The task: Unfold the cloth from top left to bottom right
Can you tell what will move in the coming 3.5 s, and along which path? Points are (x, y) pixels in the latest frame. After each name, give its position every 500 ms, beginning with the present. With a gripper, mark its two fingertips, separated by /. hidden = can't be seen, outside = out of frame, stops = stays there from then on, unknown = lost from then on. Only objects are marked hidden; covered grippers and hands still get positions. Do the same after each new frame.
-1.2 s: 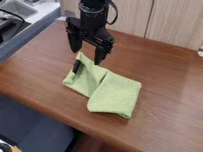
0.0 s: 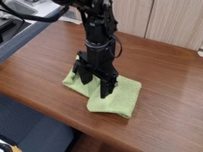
light green cloth: (103, 88) (104, 88) (104, 88) (103, 86) (104, 85) (116, 89) (123, 94) (123, 96)
black robot gripper: (84, 84)/(103, 98) (89, 91)/(105, 103) (93, 94)/(103, 102) (93, 91)/(99, 96) (104, 87)/(108, 91) (136, 93)/(141, 96) (150, 114)/(156, 119) (150, 123)/(164, 136)

